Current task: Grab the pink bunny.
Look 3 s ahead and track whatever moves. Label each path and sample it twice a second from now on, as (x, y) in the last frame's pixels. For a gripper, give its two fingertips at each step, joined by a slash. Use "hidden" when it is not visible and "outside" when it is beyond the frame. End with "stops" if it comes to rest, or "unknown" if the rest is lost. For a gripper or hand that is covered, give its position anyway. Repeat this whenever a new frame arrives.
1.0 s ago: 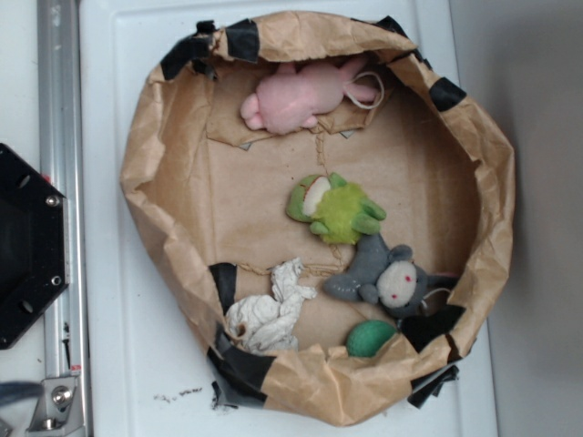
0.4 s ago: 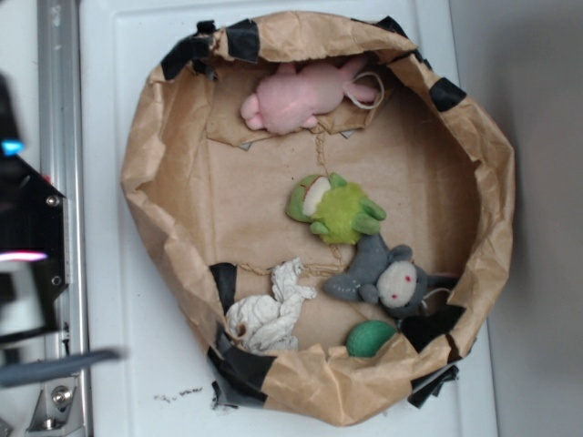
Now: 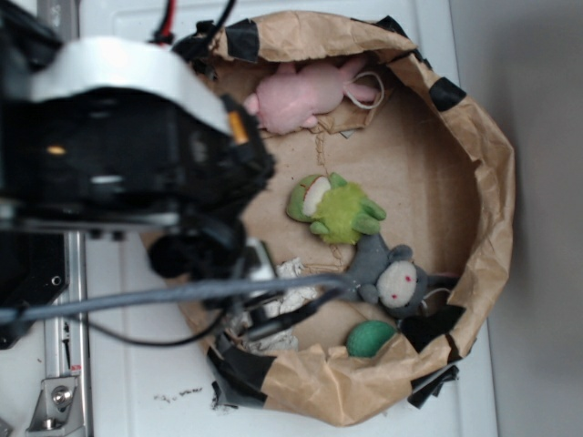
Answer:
pink plush bunny: (306, 95) (308, 90) (310, 86) (317, 88) (345, 117) (373, 146) (401, 175)
robot's right gripper: (225, 170)/(256, 276) (283, 129)/(324, 209) (286, 125)/(327, 205) (290, 73)/(333, 138) (331, 71)/(363, 137) (360, 103)/(374, 151) (339, 157)/(341, 206)

